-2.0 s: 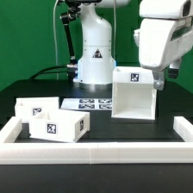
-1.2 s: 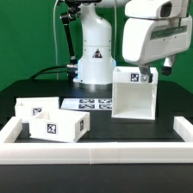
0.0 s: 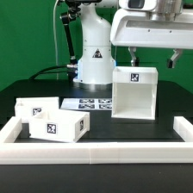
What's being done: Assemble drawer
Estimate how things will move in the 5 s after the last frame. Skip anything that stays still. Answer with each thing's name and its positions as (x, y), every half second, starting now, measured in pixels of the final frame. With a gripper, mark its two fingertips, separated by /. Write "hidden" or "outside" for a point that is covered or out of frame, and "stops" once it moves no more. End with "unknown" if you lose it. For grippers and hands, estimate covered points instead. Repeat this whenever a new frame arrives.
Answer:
white drawer housing: (135, 93) (135, 93) (135, 93) (135, 93) (135, 93) (134, 93) (134, 92) (138, 96) (142, 101) (147, 105) (144, 107)
gripper: (139, 65)/(167, 66) (143, 60)/(170, 62) (142, 66)/(168, 66) (145, 73)/(170, 74) (146, 75)/(164, 75) (154, 75)/(156, 75) (154, 75)/(155, 75) (156, 78)/(158, 78) (164, 82)/(166, 82) (169, 84)/(170, 84) (166, 86)/(167, 85)

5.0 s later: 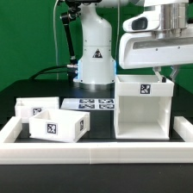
white drawer housing: (144, 107) (145, 114) (146, 116) (148, 115) (150, 114) (152, 112) (157, 113) (163, 113) (167, 114) (168, 116) (168, 117)
gripper: (166, 86)/(167, 85) (169, 93)/(171, 93) (170, 95)/(172, 95) (171, 95)/(173, 94) (175, 94)/(177, 94) (175, 93)/(177, 93) (173, 95)/(175, 95) (176, 97)/(176, 97) (173, 100)/(173, 100) (182, 100)/(183, 100) (185, 99)/(189, 100)

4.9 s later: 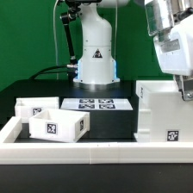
gripper: (186, 99)/(188, 99) (178, 94)/(190, 96) (174, 74)/outside (163, 76)/outside (154, 78)/(191, 75) (90, 81)/(124, 78) (73, 85)/(106, 82) (70, 101)/(100, 101) (69, 108)/(99, 109) (64, 120)/(93, 123) (66, 128)/(94, 130)

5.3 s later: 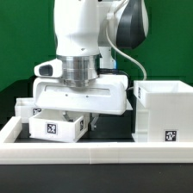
white drawer with knob: (60, 125) (56, 125) (60, 122) (64, 120) (68, 122) (78, 124) (86, 125) (99, 127) (109, 128) (114, 130) (122, 132)
gripper: (69, 128)/(90, 130) (78, 129)/(81, 129) (81, 128)/(83, 128) (86, 123)/(88, 123) (87, 123)/(89, 123) (89, 122)/(91, 122) (92, 122)/(93, 121) (90, 122)/(91, 122) (96, 125)/(96, 124) (105, 129)/(105, 128) (107, 130)/(107, 130)

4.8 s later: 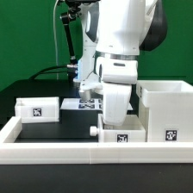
white drawer with knob: (121, 132) (124, 132) (126, 133) (125, 132) (125, 132) (126, 133) (129, 132) (128, 132) (129, 132) (128, 132) (128, 134)
gripper: (107, 130)/(107, 130) (111, 131)/(111, 130) (114, 131)/(114, 130) (112, 131)/(112, 131) (113, 131)/(113, 130) (112, 130)/(112, 129) (115, 130)/(115, 129) (114, 130)/(114, 129) (115, 129)/(115, 129) (114, 129)/(114, 128) (113, 118)/(111, 108)

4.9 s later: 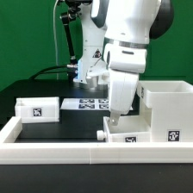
white drawer with knob: (128, 134) (128, 134) (128, 134) (128, 134) (128, 134) (128, 134) (128, 134) (134, 133) (140, 132) (141, 133) (142, 133)
gripper: (113, 122)/(112, 112) (95, 116)/(95, 105) (88, 124)/(88, 111) (84, 134)/(83, 121) (77, 136)/(76, 122) (96, 139)/(93, 125) (97, 140)/(95, 126) (105, 141)/(103, 126) (115, 139)/(113, 125) (116, 140)/(113, 125) (124, 140)/(118, 126)

